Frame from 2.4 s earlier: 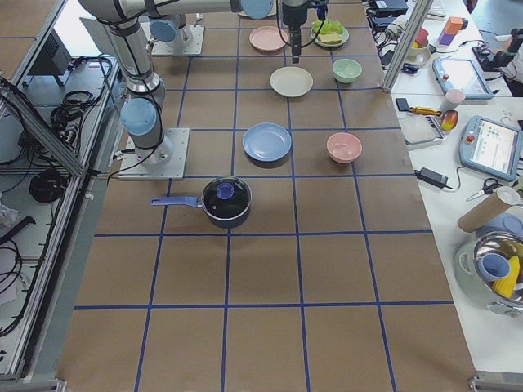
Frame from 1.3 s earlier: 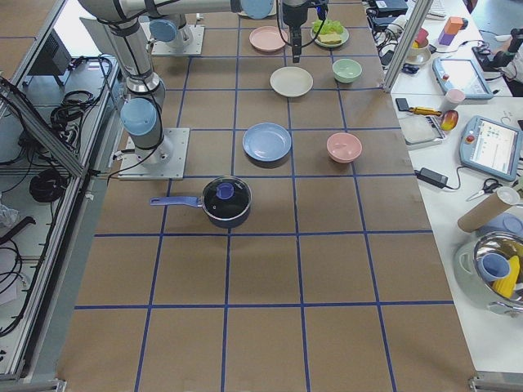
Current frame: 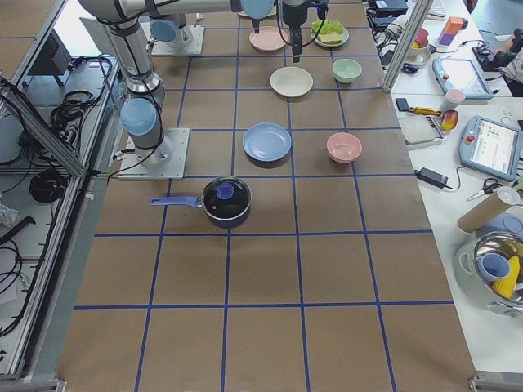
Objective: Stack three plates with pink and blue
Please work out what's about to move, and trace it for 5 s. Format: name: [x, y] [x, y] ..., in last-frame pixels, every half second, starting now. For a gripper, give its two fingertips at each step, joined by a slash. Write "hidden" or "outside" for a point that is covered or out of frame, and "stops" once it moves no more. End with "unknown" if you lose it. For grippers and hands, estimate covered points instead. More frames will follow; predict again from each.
pink plate: [268, 38] [268, 38] [268, 38] [268, 38] [268, 38] [268, 38] [268, 38] [268, 38] [270, 37] [274, 32] [279, 27]
robot's left gripper: [261, 21]/[258, 32] [263, 29]/[260, 40] [266, 32]/[265, 43] [268, 36]/[268, 47] [268, 41]/[268, 51] [269, 45]/[268, 53] [269, 46]/[269, 52] [269, 47]/[268, 52] [269, 49]/[269, 49] [272, 44]/[272, 44] [277, 38]/[277, 39]
robot's right gripper: [294, 46]/[296, 62] [295, 46]/[297, 62] [296, 51]/[297, 68] [289, 84]/[288, 101] [284, 110]/[282, 129] [285, 132]/[284, 151] [277, 141]/[275, 159] [270, 147]/[268, 165] [270, 149]/[268, 166] [271, 153]/[269, 167] [269, 160]/[269, 161]

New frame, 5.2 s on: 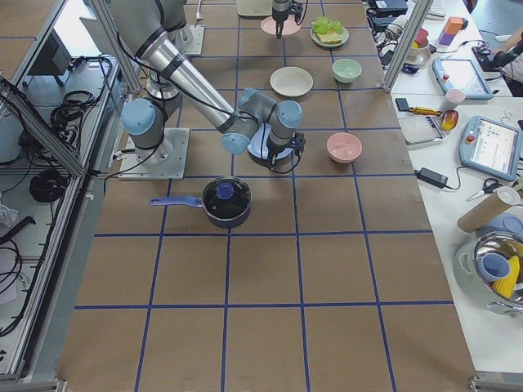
pink plate: [280, 25] [286, 22] [290, 30] [295, 45] [297, 57] [295, 63] [292, 69] [292, 72] [292, 74] [292, 76] hidden
blue plate: [269, 141] [274, 138] [278, 135] [280, 134] [280, 134] [280, 133] [280, 133] [282, 131] [284, 129] [286, 127] [287, 126]
robot's left gripper: [279, 36]/[279, 37] [285, 32]/[285, 33] [289, 39]/[289, 40] [297, 54]/[297, 55] [298, 70]/[298, 71] [296, 77]/[296, 78] [293, 83]/[293, 84] [291, 89]/[291, 89] stops
robot's right gripper: [269, 160]/[269, 161] [272, 156]/[272, 157] [277, 152]/[277, 153] [279, 151]/[279, 152] [278, 151]/[278, 152] [278, 150]/[277, 151] [278, 150]/[277, 151] [279, 148]/[279, 149] [282, 147]/[282, 148] [284, 144]/[283, 145] [284, 143]/[284, 144]

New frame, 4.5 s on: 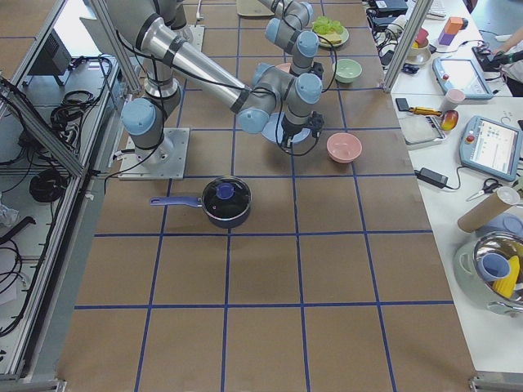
blue plate: [286, 127] [287, 126] [287, 124] [287, 120] [285, 108] [286, 97] [290, 86] [293, 76] stops
robot's left gripper: [292, 90]/[292, 91] [293, 90]/[293, 91] [293, 86]/[293, 94] [294, 73]/[294, 90] [297, 48]/[297, 66] [300, 20]/[300, 37] outside/[296, 14] outside/[291, 2] outside outside outside
robot's right gripper: [284, 144]/[283, 145] [284, 143]/[284, 144] [284, 143]/[284, 144] [284, 136]/[284, 137] [283, 127]/[283, 128] [282, 111]/[282, 112] [284, 96]/[283, 97] [290, 87]/[289, 87] [289, 89]/[288, 90] [287, 86]/[287, 88] [300, 76]/[297, 89]

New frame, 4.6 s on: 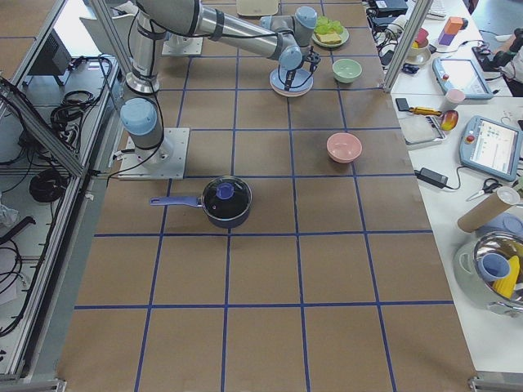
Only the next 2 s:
robot's right gripper: [288, 84]/[287, 89] [303, 74]/[301, 88] [303, 63]/[306, 79] [288, 62]/[291, 78] [287, 58]/[289, 74]

